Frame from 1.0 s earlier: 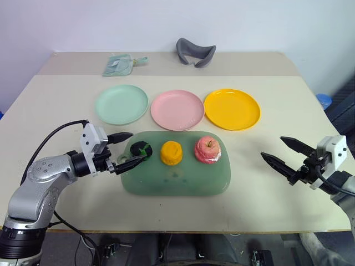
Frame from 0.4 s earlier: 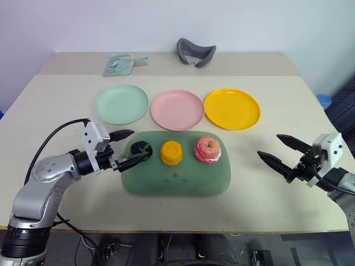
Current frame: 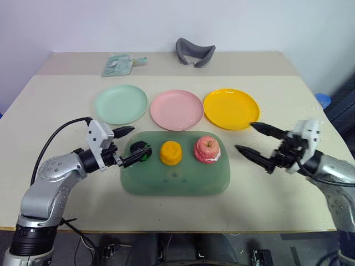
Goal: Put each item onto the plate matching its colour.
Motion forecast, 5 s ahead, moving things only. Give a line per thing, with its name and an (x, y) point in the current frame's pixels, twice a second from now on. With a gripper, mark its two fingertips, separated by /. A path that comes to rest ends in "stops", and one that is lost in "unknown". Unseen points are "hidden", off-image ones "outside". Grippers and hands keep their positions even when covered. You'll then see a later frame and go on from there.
black and green ball: (141, 151) (141, 151) (135, 138) (125, 117) (114, 94) (116, 89) stops
yellow round cake: (171, 153) (171, 153) (171, 153) (171, 153) (171, 153) (171, 152) (171, 152) (171, 152) (170, 155) (170, 155) (187, 104)
left gripper: (135, 127)/(151, 147) (135, 134)/(151, 151) (130, 128)/(146, 141) (118, 112)/(135, 118) (107, 94)/(123, 94) (108, 91)/(134, 93) (131, 137)/(142, 161) (137, 149)/(145, 175) (138, 150)/(147, 175) (138, 150)/(148, 176) (138, 148)/(148, 173)
right gripper: (249, 123)/(234, 145) (219, 129)/(211, 156) (210, 126)/(204, 154) (211, 123)/(204, 151) (210, 119)/(201, 146) (209, 114)/(199, 140) (184, 130)/(177, 155) (176, 135)/(171, 159) (172, 141)/(169, 166) (173, 143)/(170, 162) (197, 93)/(187, 110)

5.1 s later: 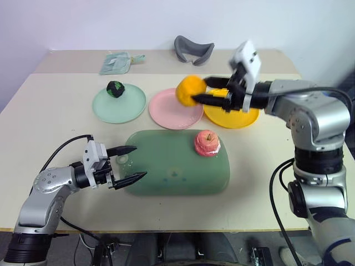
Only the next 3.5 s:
yellow round cake: (191, 91) (222, 90) (221, 100) (222, 100) (223, 101) (223, 101) (222, 101) (220, 100)
pink apple-shaped cake: (207, 143) (205, 142) (205, 142) (205, 143) (206, 143) (206, 143) (198, 134) (177, 111)
left gripper: (138, 147)/(148, 172) (140, 140)/(152, 163) (140, 139)/(154, 162) (146, 140)/(157, 165) (149, 142)/(159, 167) (149, 141)/(159, 166) (147, 140)/(159, 165) (144, 140)/(158, 163)
right gripper: (203, 80)/(191, 97) (230, 88)/(219, 93) (233, 95)/(216, 105) (223, 114)/(211, 130) (207, 127)/(196, 145) (203, 128)/(194, 145) (196, 119)/(187, 133) (177, 98)/(168, 109)

